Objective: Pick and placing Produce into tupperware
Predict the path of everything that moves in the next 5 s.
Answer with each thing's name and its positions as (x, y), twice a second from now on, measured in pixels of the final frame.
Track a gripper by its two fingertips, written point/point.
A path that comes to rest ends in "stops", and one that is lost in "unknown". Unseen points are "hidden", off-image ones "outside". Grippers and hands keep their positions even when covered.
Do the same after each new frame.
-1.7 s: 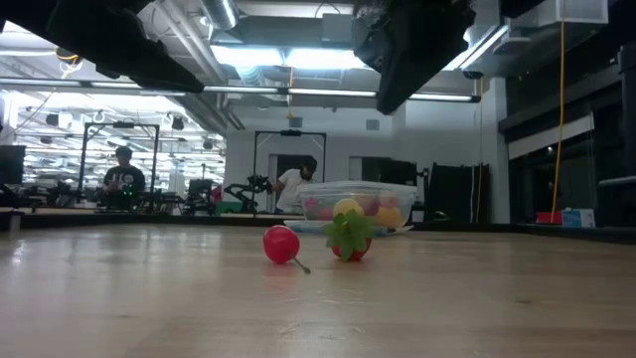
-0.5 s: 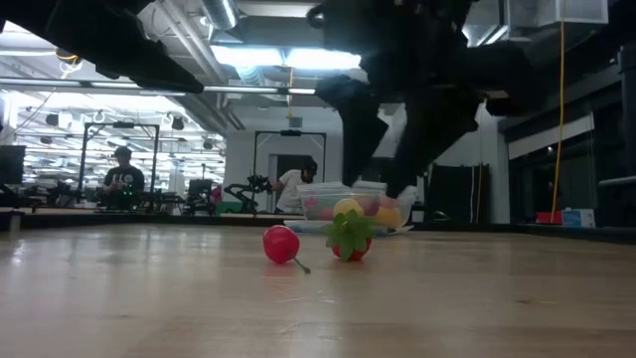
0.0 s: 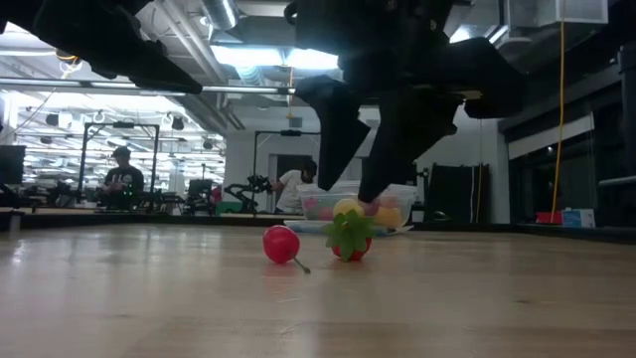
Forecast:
toy strawberry with green leaves: (350, 239) (350, 239) (350, 239) (354, 239) (363, 229) (375, 153) (388, 61) (421, 72) (454, 83) (480, 92) (481, 92)
robot's right gripper: (364, 213)/(325, 200) (368, 250)/(328, 232) (367, 264)/(328, 245) (371, 280)/(338, 264) (371, 273)/(349, 262) (365, 177)/(352, 176) (389, 80)/(379, 87) (422, 85)/(414, 90) (448, 90)/(440, 98) (484, 96)/(471, 104) (490, 84)/(479, 91)

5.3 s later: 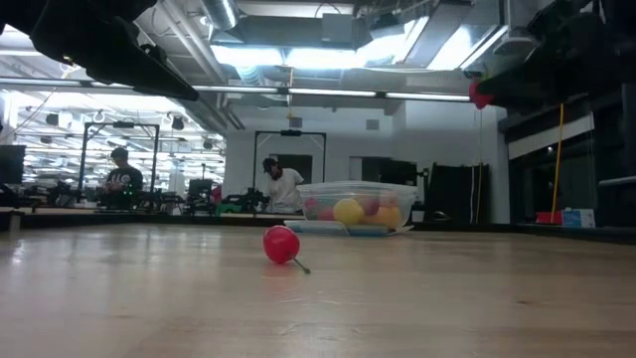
toy strawberry with green leaves: (482, 92) (471, 108) (440, 125) (395, 137) (353, 161) (339, 181) (335, 188) (332, 194) (330, 197) stops
robot's right gripper: (477, 96)/(472, 102) (466, 124)/(466, 127) (438, 133)/(433, 135) (395, 149)/(391, 150) (354, 162)/(350, 164) (339, 185)/(337, 186) (341, 197)/(340, 199) (341, 199)/(340, 201) (341, 202)/(340, 204) (339, 201)/(341, 205) (343, 185)/(344, 188)

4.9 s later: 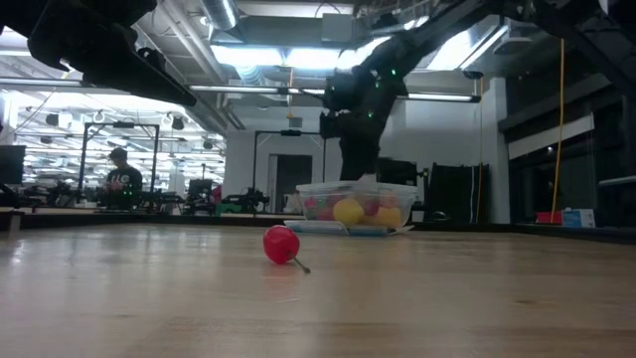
red toy cherry with stem: (281, 245) (281, 245) (281, 245) (281, 245) (281, 245) (281, 245) (281, 245) (281, 245) (281, 245) (272, 245) (268, 245)
robot's left gripper: (195, 102)/(182, 98) (197, 100)/(184, 95) (198, 100)/(187, 96) (204, 86)/(195, 78) (234, 72)/(221, 58) (275, 113)/(263, 108) (274, 134)/(247, 141) (298, 167)/(256, 177) (296, 209)/(250, 224) (295, 248)/(248, 263) (292, 253)/(250, 267)
robot's right gripper: (341, 195)/(342, 198) (356, 173)/(356, 173) (380, 120)/(380, 120) (435, 95)/(435, 95) (479, 106)/(479, 106) (494, 107)/(494, 107) (498, 104)/(498, 104) (499, 104)/(499, 104) (519, 99)/(519, 99) (515, 112)/(515, 113) (514, 119)/(514, 119)

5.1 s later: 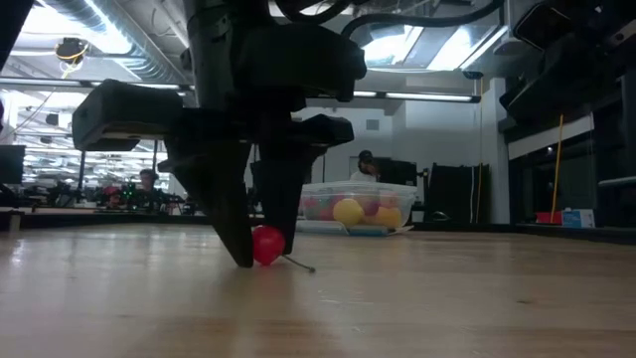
red toy cherry with stem: (267, 245) (268, 199) (253, 150) (228, 99) (204, 62) (193, 62) (200, 77) (221, 110) (286, 126) (334, 146) (348, 165)
robot's left gripper: (286, 255)/(251, 267) (278, 250)/(257, 257) (268, 146)/(256, 146) (229, 111)/(221, 110) (217, 69)/(208, 64) (207, 65)/(195, 58) (209, 78)/(198, 71) (230, 110)/(225, 106) (295, 130)/(293, 129) (340, 148)/(340, 148) (353, 164)/(354, 164)
robot's right gripper: (514, 119)/(513, 119) (513, 118)/(513, 119) (511, 120)/(511, 120) (512, 123)/(512, 123) (510, 118)/(509, 118) (509, 117)/(509, 117) (509, 117)/(509, 117) (502, 116)/(502, 116) stops

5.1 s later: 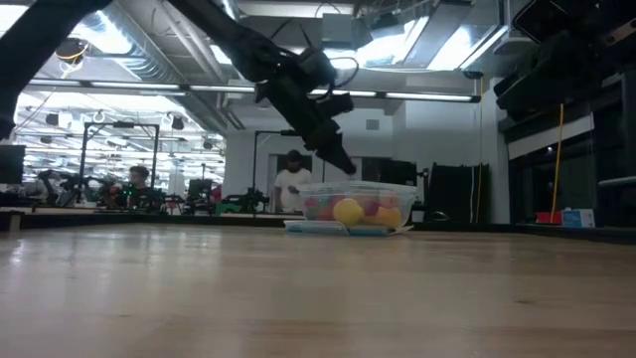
red toy cherry with stem: (350, 169) (341, 173) (347, 172) (353, 171) (347, 181) (345, 200) stops
robot's left gripper: (352, 169)/(354, 170) (343, 174)/(344, 175) (343, 176)/(344, 177) (354, 170)/(355, 171) (347, 182)/(348, 183) (345, 200)/(346, 202) (345, 198)/(347, 201) (341, 154)/(343, 156) (338, 86)/(340, 76) (299, 73)/(298, 60) (218, 38)/(205, 19)
robot's right gripper: (501, 113)/(500, 113) (501, 113)/(500, 113) (499, 108)/(498, 108) (499, 110)/(499, 110) (501, 114)/(501, 114) (501, 114)/(501, 114) (501, 114)/(501, 114) (501, 113)/(501, 114) (499, 107)/(498, 107) (504, 56)/(503, 56) (517, 5)/(516, 6)

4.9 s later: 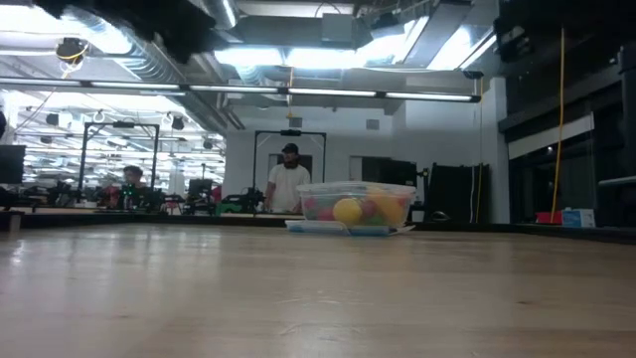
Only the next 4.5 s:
robot's left gripper: (234, 51)/(222, 34) (166, 49)/(150, 33) (153, 73)/(137, 57) (162, 104)/(148, 92) (169, 85)/(154, 72) (170, 90)/(155, 80) (173, 93)/(161, 84) stops
robot's right gripper: (504, 22)/(503, 23) (538, 26)/(537, 27) (533, 69)/(533, 70) (533, 80)/(533, 80) (531, 85)/(531, 85) (526, 92)/(525, 92) (501, 112)/(500, 112) (523, 78)/(522, 78) (526, 109)/(524, 110) (525, 108)/(523, 109)

